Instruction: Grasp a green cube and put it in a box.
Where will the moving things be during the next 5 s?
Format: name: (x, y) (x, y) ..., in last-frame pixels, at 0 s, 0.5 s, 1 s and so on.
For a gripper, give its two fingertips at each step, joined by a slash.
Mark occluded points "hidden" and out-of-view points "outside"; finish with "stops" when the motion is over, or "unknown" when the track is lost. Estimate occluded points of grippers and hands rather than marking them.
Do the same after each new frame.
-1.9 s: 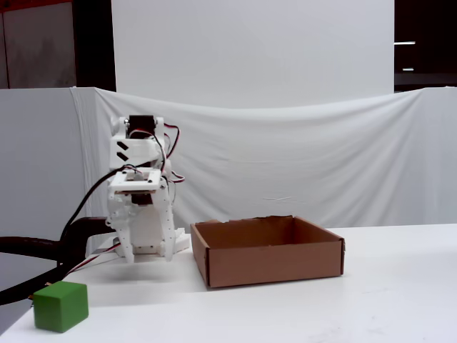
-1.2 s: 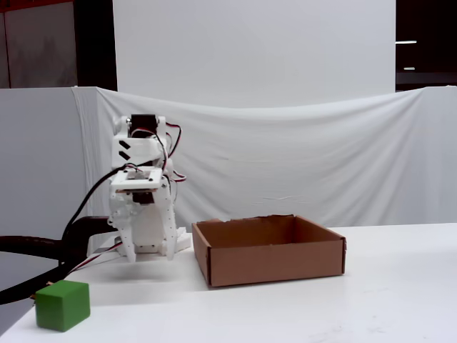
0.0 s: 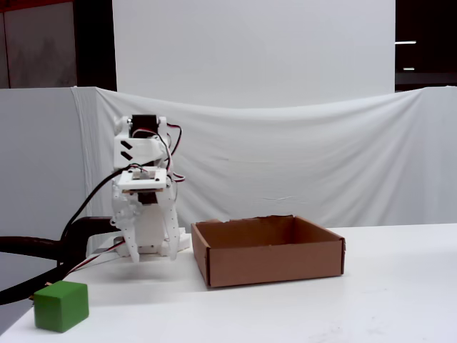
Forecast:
green cube: (61, 306) (61, 306) (61, 306) (61, 306) (61, 306) (60, 306) (59, 298) (58, 284) (83, 244) (174, 195) (227, 210)
white robot gripper: (136, 262)/(173, 259) (109, 224)/(166, 217) (57, 232)/(119, 231) (27, 267)/(93, 268) (26, 296)/(87, 300) (30, 302)/(80, 311) (33, 294)/(77, 306) (36, 279)/(76, 292) (61, 242)/(101, 251) (156, 197)/(193, 191) (213, 215)/(244, 206)

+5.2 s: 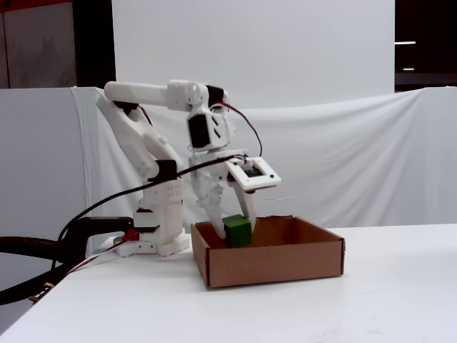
green cube: (237, 232) (235, 237) (233, 243) (231, 249) stops
white robot gripper: (223, 238)/(252, 231) (193, 245)/(225, 239) (162, 251)/(197, 248) (132, 258)/(170, 257) (130, 264)/(162, 264) (130, 263)/(162, 262) (131, 262)/(169, 262) stops

